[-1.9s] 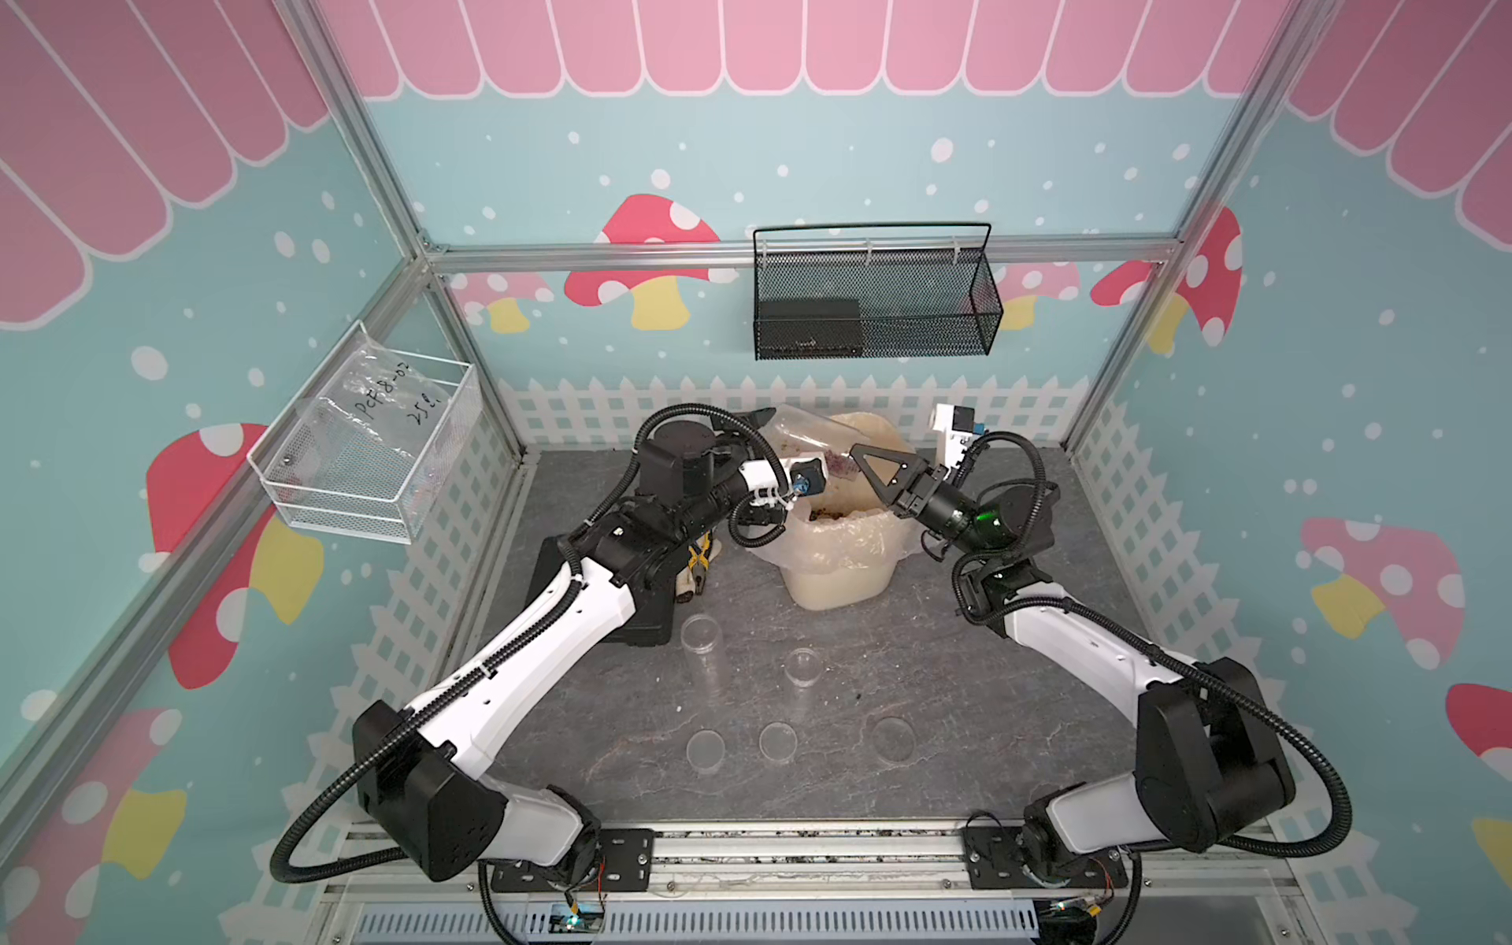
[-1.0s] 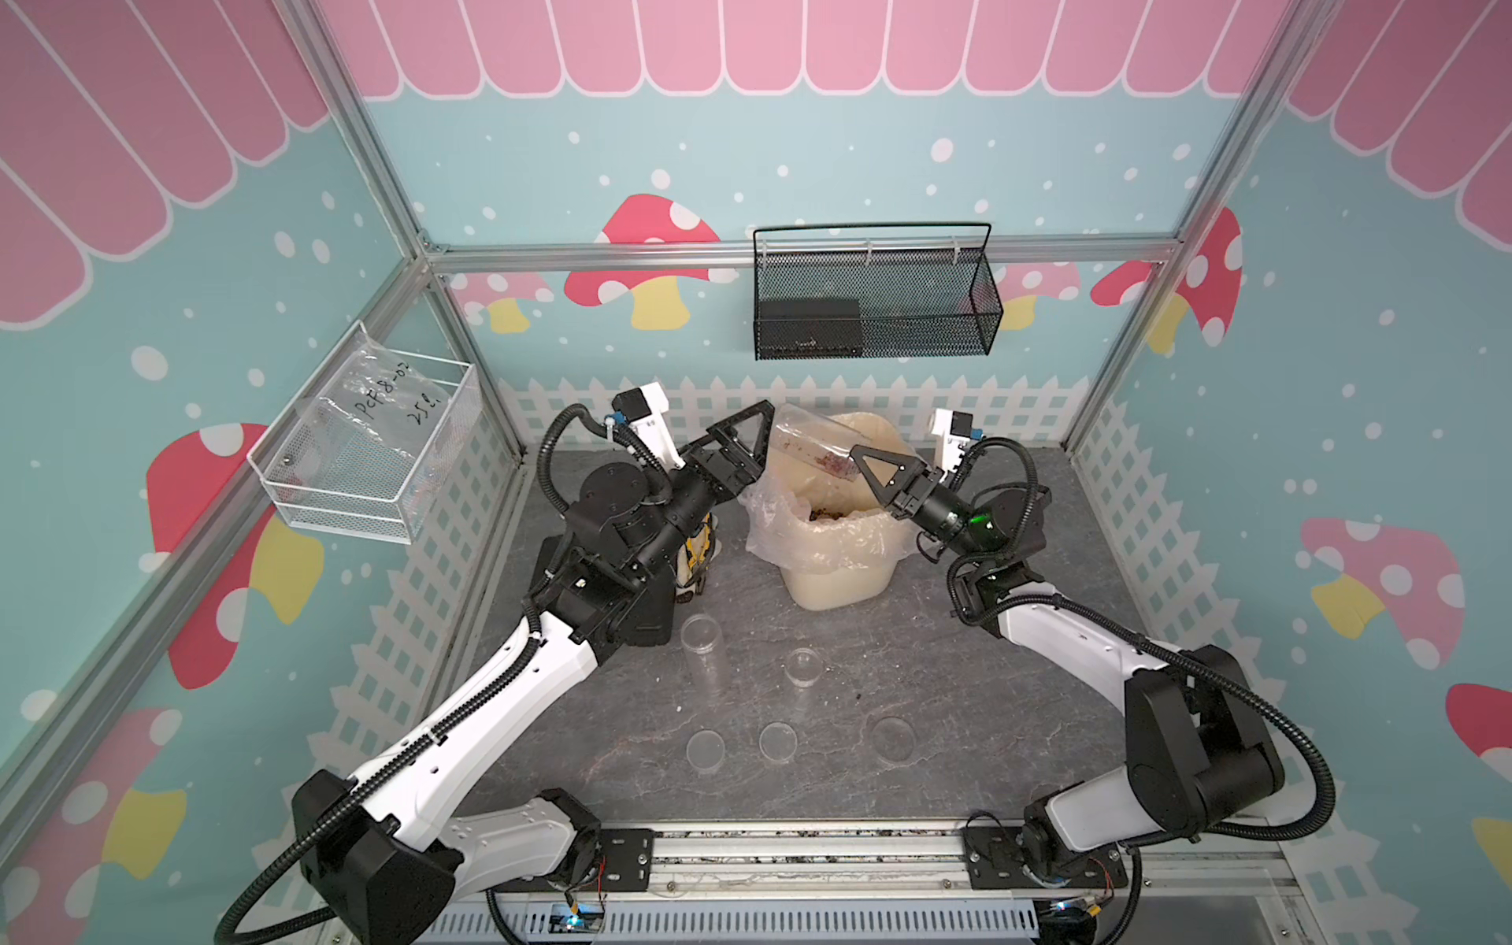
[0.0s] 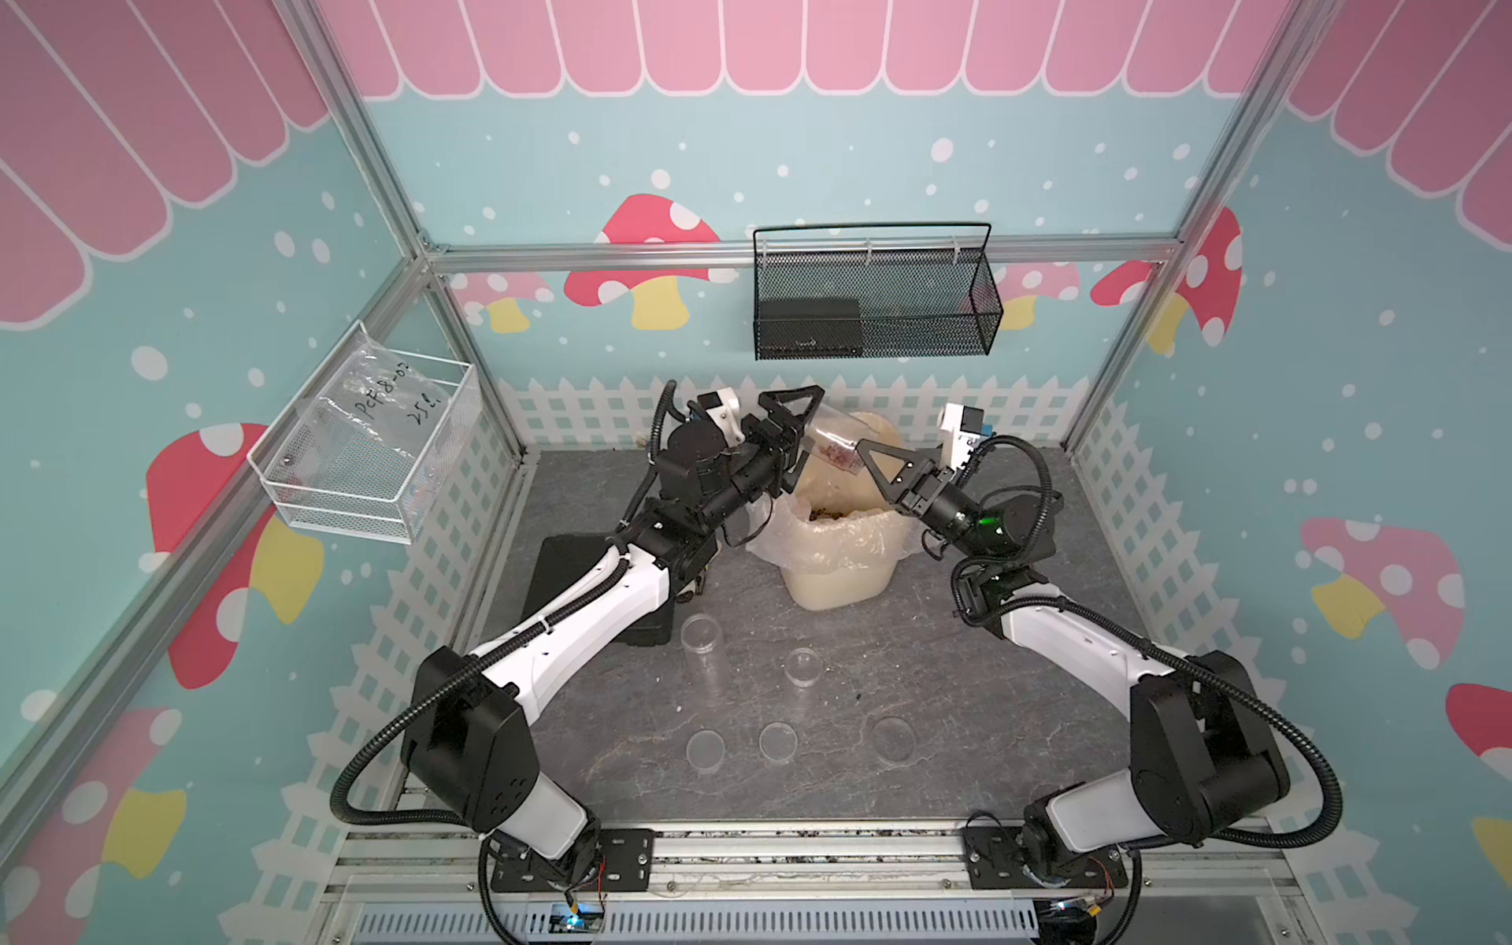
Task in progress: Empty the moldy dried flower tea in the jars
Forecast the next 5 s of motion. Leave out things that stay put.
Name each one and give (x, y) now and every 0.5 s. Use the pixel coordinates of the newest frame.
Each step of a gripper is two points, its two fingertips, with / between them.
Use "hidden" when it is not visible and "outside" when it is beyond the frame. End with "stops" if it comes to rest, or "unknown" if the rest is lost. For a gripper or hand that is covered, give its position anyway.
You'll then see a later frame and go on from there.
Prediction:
robot's left gripper: (810, 438)/(820, 390) (821, 425)/(827, 392) (816, 422)/(824, 392) (798, 423)/(817, 398) (793, 411)/(824, 392) (819, 413)/(865, 415) (823, 407)/(869, 412) (829, 411)/(874, 417) (827, 409)/(874, 419) (812, 403)/(857, 408) (817, 407)/(862, 412)
robot's right gripper: (860, 443)/(860, 444) (860, 445)/(859, 445) (863, 445)/(859, 447) (882, 446)/(882, 447) (898, 472)/(932, 461) (914, 524)/(966, 506) (919, 530)/(974, 510) stops

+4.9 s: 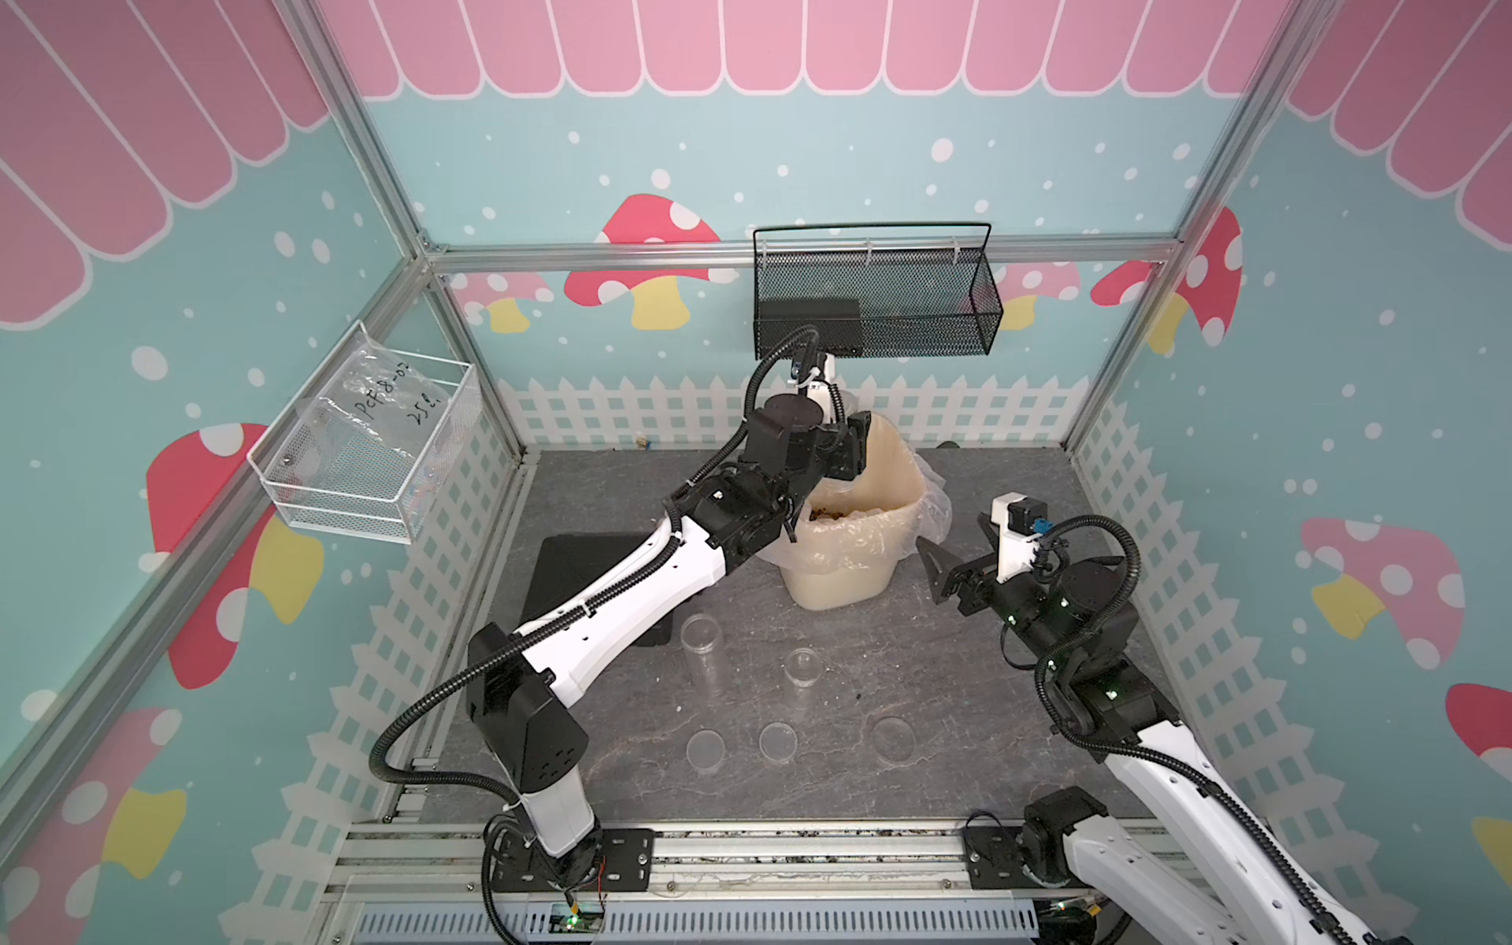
robot's left gripper: (821, 410)/(866, 415) (816, 407)/(860, 410) (812, 412)/(854, 409) (790, 415)/(809, 392) (800, 421)/(811, 395) (802, 421)/(812, 394) (803, 421)/(813, 395) (804, 422)/(814, 395) (807, 421)/(817, 395) (808, 425)/(820, 393) (795, 434)/(820, 400)
robot's right gripper: (919, 538)/(976, 518) (919, 540)/(975, 519) (916, 542)/(971, 520) (890, 531)/(925, 508) (879, 491)/(894, 480) (869, 456)/(870, 455) (849, 443)/(847, 444) (825, 437)/(822, 438) (821, 436)/(818, 438) (822, 439)/(820, 439) (831, 447)/(831, 443)

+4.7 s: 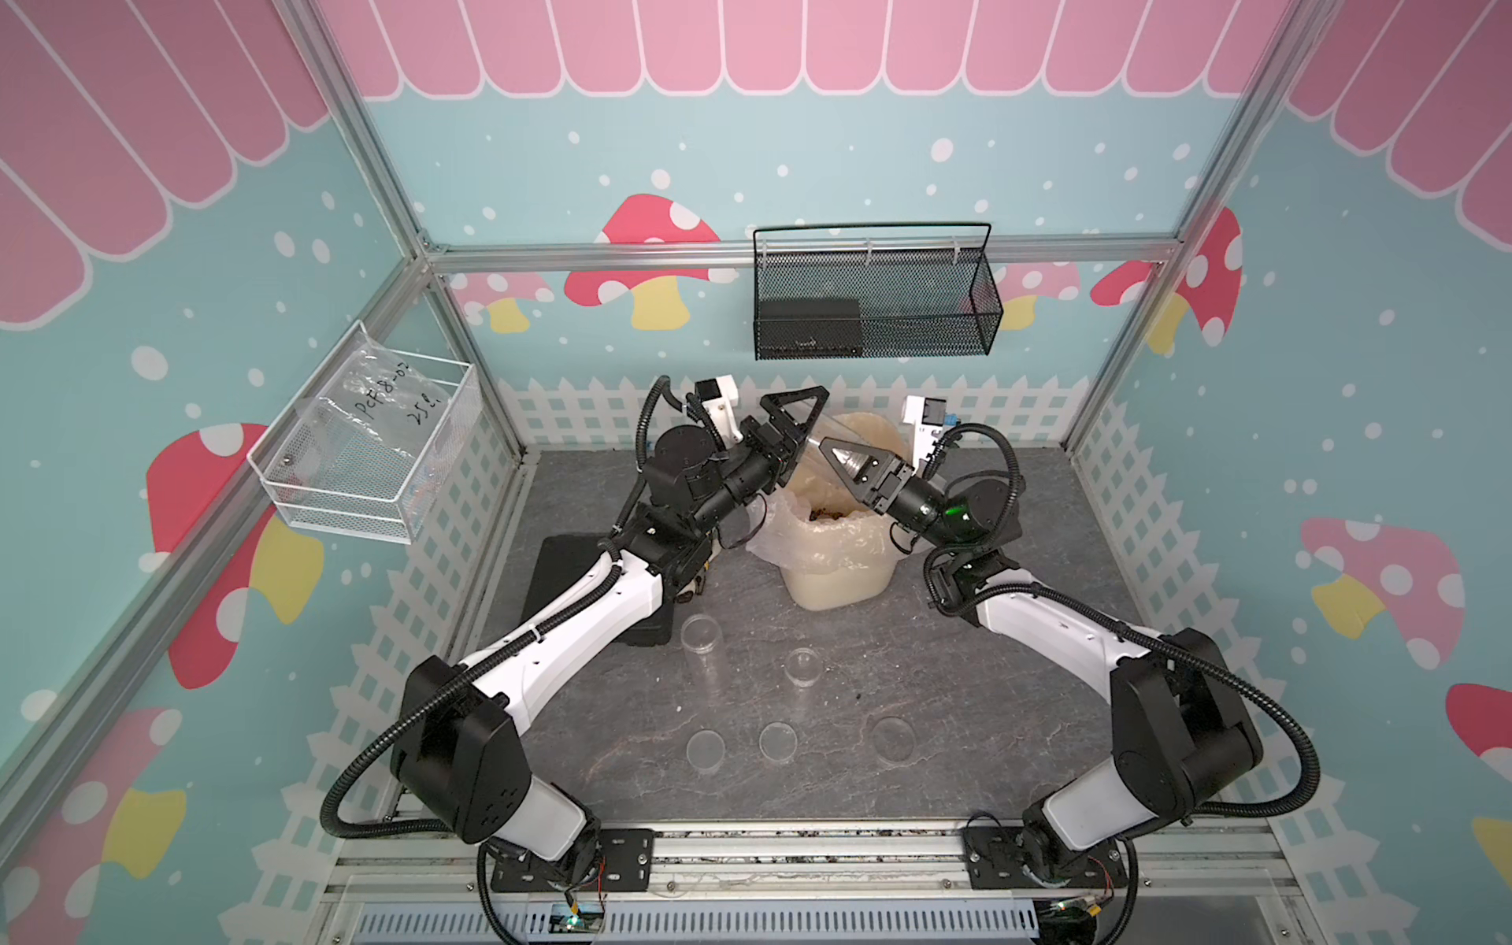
clear plastic jar: (829, 442) (839, 460) (848, 478) (858, 496) (878, 547) (890, 597) (888, 633) (891, 647) stops
robot's left gripper: (808, 430)/(824, 391) (776, 431)/(809, 403) (732, 473)/(785, 468) (695, 546)/(758, 558) (696, 565)/(758, 592) stops
robot's right gripper: (824, 442)/(822, 441) (836, 450)/(839, 444) (850, 476)/(868, 463) (865, 510)/(891, 490) (878, 560)/(906, 540) (879, 605)/(908, 586) (867, 646)/(895, 624) (868, 662)/(897, 641) (875, 671)/(906, 652) stops

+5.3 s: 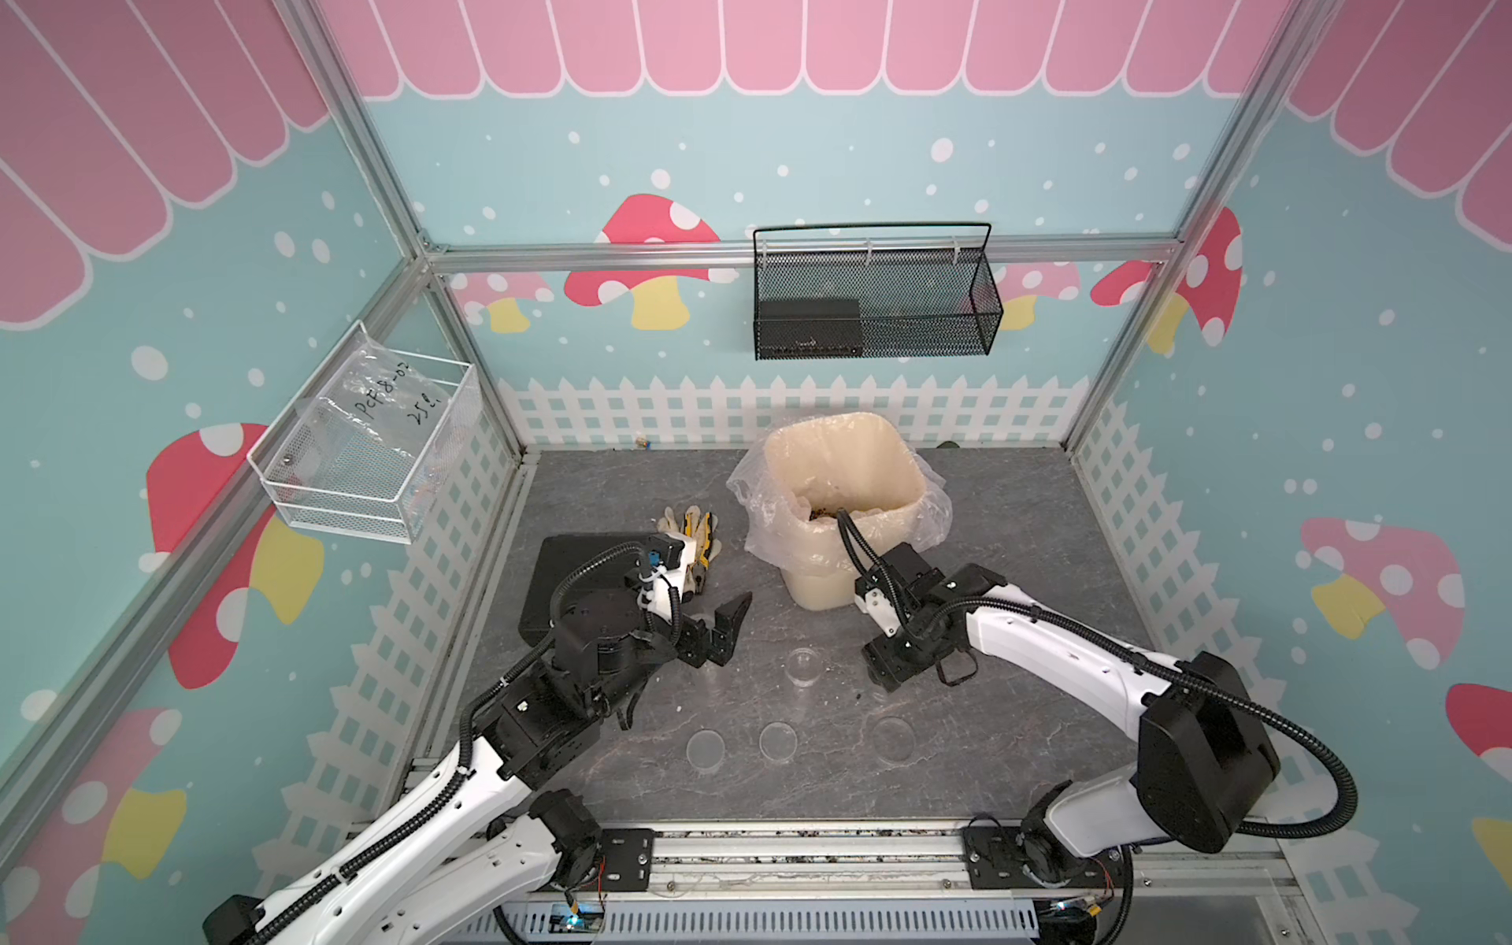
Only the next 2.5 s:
robot's left gripper: (688, 567)/(749, 596) (687, 567)/(749, 596) (635, 562)/(706, 580) (550, 595)/(623, 574) (531, 606)/(596, 576) (547, 587)/(609, 567)
robot's right gripper: (873, 677)/(909, 655) (864, 669)/(913, 639) (873, 589)/(929, 554) (927, 568)/(999, 548) (993, 584)/(1062, 594) (990, 580)/(1056, 586)

